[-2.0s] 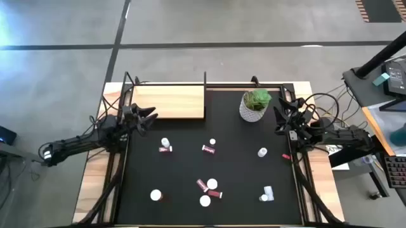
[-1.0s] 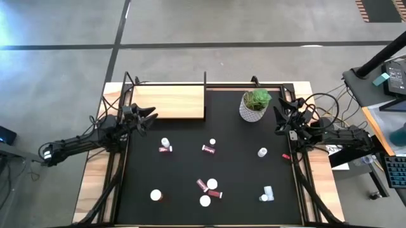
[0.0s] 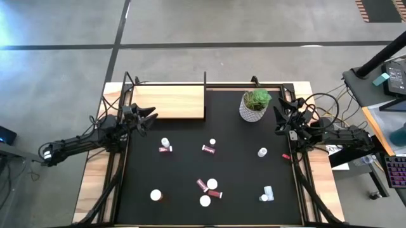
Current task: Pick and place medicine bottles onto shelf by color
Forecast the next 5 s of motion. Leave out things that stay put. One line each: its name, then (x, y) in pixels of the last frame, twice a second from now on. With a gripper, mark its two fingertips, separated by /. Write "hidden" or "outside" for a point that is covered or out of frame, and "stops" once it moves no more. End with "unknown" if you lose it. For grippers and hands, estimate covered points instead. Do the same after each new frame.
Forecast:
left gripper: (158, 114)/(156, 108) (158, 114)/(156, 108) (158, 114)/(156, 108) (158, 114)/(156, 108) (158, 114)/(156, 108) (157, 113)/(155, 107) (156, 111)/(154, 105) (154, 108)/(150, 101) (160, 104)/(155, 97) (163, 109)/(168, 101) (159, 113)/(168, 106)

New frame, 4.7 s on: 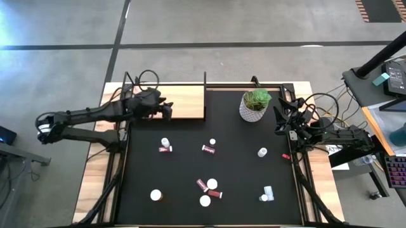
small white medicine bottle: (166, 142) (166, 142) (166, 142) (166, 142) (166, 142) (166, 142) (166, 142) (166, 142) (166, 142) (168, 139) (168, 131)
left gripper: (164, 111)/(173, 103) (156, 114)/(165, 108) (152, 120)/(162, 115) (154, 130)/(164, 123) (156, 137)/(167, 130) (158, 141)/(169, 136) (160, 143)/(170, 139) (162, 144)/(170, 141) (163, 144)/(171, 141) (165, 140)/(172, 137) (164, 131)/(172, 128)

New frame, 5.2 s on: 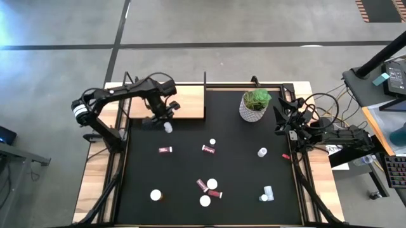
small white medicine bottle: (167, 127) (158, 110) (150, 100) (152, 92) (149, 94) (150, 93) (154, 95) (159, 99) stops
left gripper: (163, 127)/(171, 124) (157, 113)/(163, 110) (148, 104)/(154, 99) (152, 97)/(156, 91) (149, 98)/(154, 92) (150, 98)/(155, 92) (155, 100)/(159, 94) (159, 103)/(164, 98) (160, 104)/(164, 98) (159, 103)/(163, 97) (159, 101)/(162, 95)

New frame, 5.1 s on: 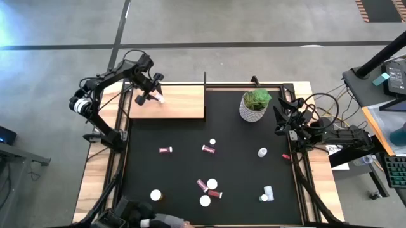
small white medicine bottle: (160, 98) (160, 98) (160, 98) (160, 98) (160, 98) (160, 98) (160, 98) (158, 97) (154, 93) (150, 90) (150, 91)
left gripper: (159, 101)/(162, 95) (158, 101)/(164, 92) (155, 99)/(163, 92) (153, 95)/(162, 91) (152, 94)/(162, 92) (153, 95)/(163, 95) (154, 96)/(164, 98) (155, 95)/(162, 96) (151, 91)/(158, 92) (146, 88)/(154, 90) (146, 88)/(154, 91)

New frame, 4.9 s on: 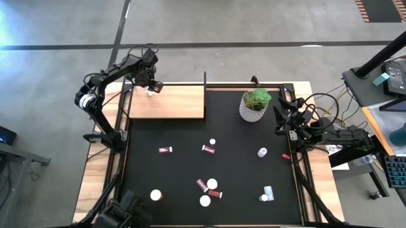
left gripper: (146, 88)/(154, 91) (146, 88)/(154, 91) (143, 87)/(154, 90) (145, 99)/(157, 101) (148, 110)/(160, 112) (149, 122)/(162, 123) (148, 136)/(160, 137) (146, 150)/(158, 151) (145, 163)/(156, 165) (147, 173)/(158, 177) (148, 184)/(160, 189)

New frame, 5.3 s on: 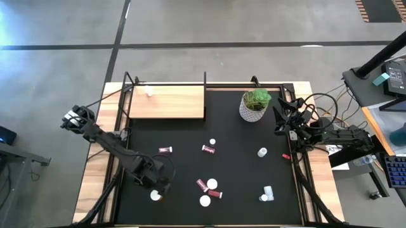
amber bottle with white cap: (157, 195) (156, 195) (155, 195) (154, 193) (156, 185) (163, 165) (169, 141) (168, 119) (162, 102) (162, 95) (161, 93)
left gripper: (149, 190)/(161, 196) (149, 190)/(160, 197) (149, 191)/(160, 197) (149, 190)/(159, 196) (150, 183)/(161, 187) (158, 164)/(168, 166) (164, 140)/(174, 140) (163, 118)/(173, 117) (157, 102)/(167, 101) (157, 95)/(167, 94) (156, 94)/(166, 92)

